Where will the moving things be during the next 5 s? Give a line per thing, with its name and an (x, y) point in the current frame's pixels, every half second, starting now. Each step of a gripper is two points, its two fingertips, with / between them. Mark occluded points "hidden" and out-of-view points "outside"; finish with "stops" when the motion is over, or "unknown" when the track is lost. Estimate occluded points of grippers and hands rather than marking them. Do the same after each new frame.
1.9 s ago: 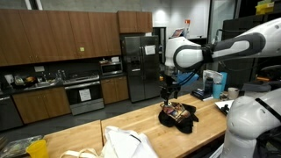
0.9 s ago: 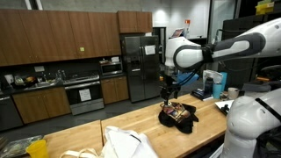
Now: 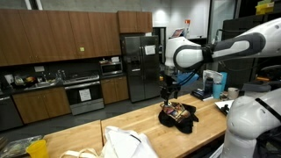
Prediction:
gripper: (175, 99)/(166, 105) (175, 99)/(166, 105) (174, 99)/(166, 105) (164, 105)/(159, 114) (160, 110)/(154, 120) (160, 112)/(153, 121) (145, 120)/(137, 127) (138, 133)/(129, 140) (142, 136)/(134, 145) (134, 136)/(124, 144) (138, 141)/(131, 148)

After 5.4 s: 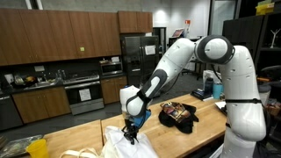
white cloth: (131, 146) (134, 140) (141, 125) (152, 114) (159, 115) (164, 111) (175, 109) (176, 110) (185, 109) (188, 110) (190, 111)
gripper: (135, 141)/(133, 144) (135, 130)/(135, 130) (144, 98)/(144, 99) (162, 85)/(161, 85) (161, 87)/(160, 87) (174, 79)/(174, 79) (186, 75)/(186, 75) (185, 76)/(184, 76) (206, 73)/(205, 73) (221, 83)/(221, 83) (219, 83)/(219, 83)

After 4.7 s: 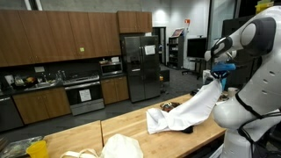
white cloth: (189, 111) (190, 111) (192, 111) (193, 112) (192, 114) (191, 117) stops
gripper: (221, 83)/(220, 83) (216, 82)/(215, 82) (226, 76)/(226, 76) (231, 84)/(231, 84) (232, 83)/(230, 83) (233, 82)/(229, 81) (231, 85)/(224, 83) (222, 83)/(211, 84) (224, 89)/(211, 91) stops

